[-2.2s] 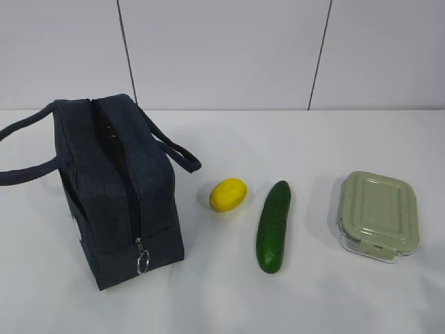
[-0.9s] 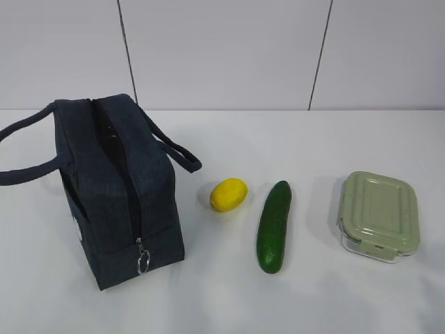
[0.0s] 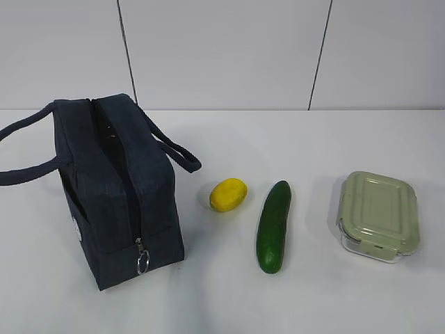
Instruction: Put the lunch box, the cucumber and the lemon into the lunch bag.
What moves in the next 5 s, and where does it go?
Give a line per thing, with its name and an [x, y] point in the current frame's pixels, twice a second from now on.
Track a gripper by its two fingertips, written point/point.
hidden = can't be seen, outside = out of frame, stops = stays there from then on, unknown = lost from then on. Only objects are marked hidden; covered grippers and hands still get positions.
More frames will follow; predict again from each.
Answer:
robot's right gripper: outside outside [419, 179]/outside [431, 174]/outside [422, 198]/outside [424, 200]/outside [417, 198]/[439, 213] [425, 169]/[439, 186] [420, 185]/[432, 201] [413, 201]/[425, 218] [414, 206]/[431, 227]

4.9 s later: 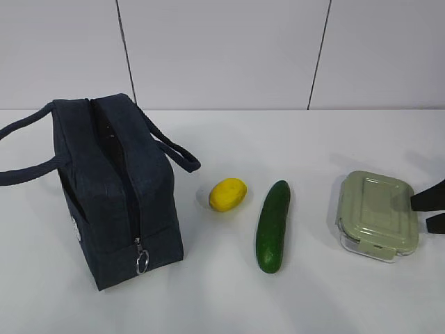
robot's right gripper: [415, 207]/[428, 226] [410, 202]/[430, 228] [403, 206]/[421, 231] [397, 206]/[410, 231] [396, 200]/[409, 224] [396, 202]/[408, 224] [392, 211]/[403, 233] [392, 212]/[402, 231] [393, 212]/[401, 228] stops

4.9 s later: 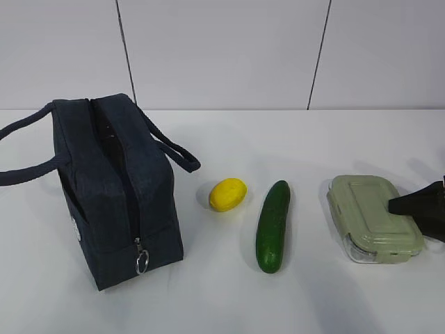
green-lidded lunch box: [375, 219] [382, 220] [381, 219] [380, 219] [380, 219] [380, 218] [383, 213] [366, 214] [358, 203] [352, 181] [354, 155]
robot's right gripper: [394, 212]/[400, 225] [399, 212]/[408, 226] [399, 212]/[408, 227] [399, 212]/[408, 227] [399, 212]/[408, 227] [400, 212]/[407, 226] [402, 206]/[411, 221] [385, 205]/[394, 220] [373, 196]/[382, 210] [368, 173]/[377, 186] [370, 152]/[379, 167]

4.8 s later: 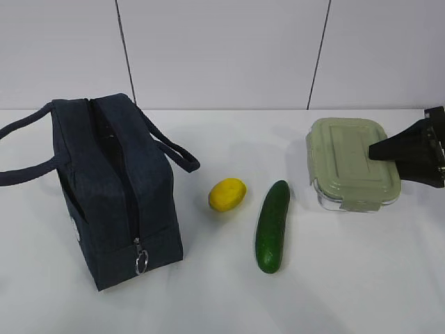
navy lunch bag: [117, 191] [117, 191] [117, 191] [117, 191] [127, 192] [135, 194] [135, 196] [135, 198] [137, 196] [140, 193] [129, 184]
green-lidded lunch box: [353, 164] [356, 147] [330, 132] [303, 121] [292, 117] [268, 113] [229, 105] [190, 98] [178, 97] [187, 101] [194, 127]
robot's left gripper: outside outside outside [30, 141]/[54, 129] [79, 157]/[95, 149] [114, 163]/[114, 162] [113, 163]/[113, 163] [113, 163]/[113, 163] [114, 163]/[114, 163] [120, 157]/[120, 157] [129, 135]/[129, 135]
robot's right gripper: [370, 155]/[379, 170] [374, 138]/[382, 154] [348, 120]/[356, 137] [314, 111]/[321, 129] [310, 107]/[317, 126] [302, 106]/[309, 125] [228, 80]/[236, 102] [197, 75]/[206, 98] [203, 84]/[213, 104] [208, 85]/[219, 105] [212, 121]/[225, 137]

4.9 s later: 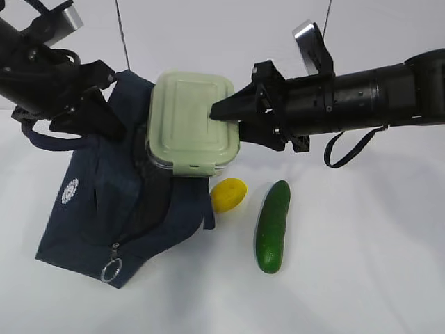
navy lunch bag: [129, 185] [129, 179] [150, 174] [166, 169] [170, 167] [172, 167] [172, 166] [173, 166] [178, 169] [194, 182] [191, 182]
green-lidded lunch box: [193, 124] [196, 141] [189, 144] [180, 153] [175, 165] [175, 166] [176, 164] [176, 163] [180, 171] [194, 200] [192, 200]
yellow lemon: [228, 195] [228, 195] hidden hidden hidden hidden hidden hidden hidden hidden [288, 169]
green cucumber: [273, 227] [273, 227] [273, 227] [273, 227] [273, 227] [273, 227] [273, 227] [273, 227] [274, 227] [291, 231] [338, 240]
robot's left gripper: [127, 138]/[127, 138] [140, 129]/[140, 129] [169, 122]/[169, 122] [179, 119]/[179, 119] [180, 119]/[180, 119] [189, 119]/[189, 119] [190, 118]/[190, 118] [190, 118]/[190, 118] [190, 117]/[190, 117] [189, 122]/[189, 122] [187, 126]/[187, 126]
robot's right gripper: [213, 116]/[225, 132] [213, 137]/[226, 151] [198, 123]/[212, 137] [182, 148]/[197, 160] [182, 151]/[197, 162] [183, 151]/[198, 162] [184, 149]/[200, 160] [184, 147]/[200, 159] [183, 145]/[200, 158] [179, 139]/[196, 153] [179, 136]/[194, 152]

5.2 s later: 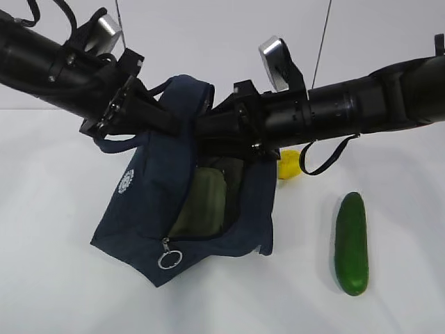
navy lunch bag: [186, 184] [163, 187] [145, 189] [128, 191] [122, 191] stops
green-lidded lunch box: [189, 201] [167, 198] hidden hidden hidden hidden hidden hidden hidden hidden hidden
green cucumber: [351, 244] [387, 255] [378, 252] [369, 249] [365, 248] stops
robot's left gripper: [178, 134]/[178, 134] [139, 159]/[139, 159] [93, 167]/[93, 167] [80, 176]/[88, 173] [72, 157]/[91, 149] [50, 134]/[71, 129] stops
robot's right gripper: [189, 131]/[201, 146] [206, 152]/[220, 163] [261, 149]/[281, 152] [300, 149]/[325, 149] [321, 188]/[349, 187] [354, 209]/[385, 208] [372, 220]/[406, 221] [357, 213]/[409, 217] [343, 228]/[388, 231] [342, 246]/[384, 247] [336, 248]/[377, 250]

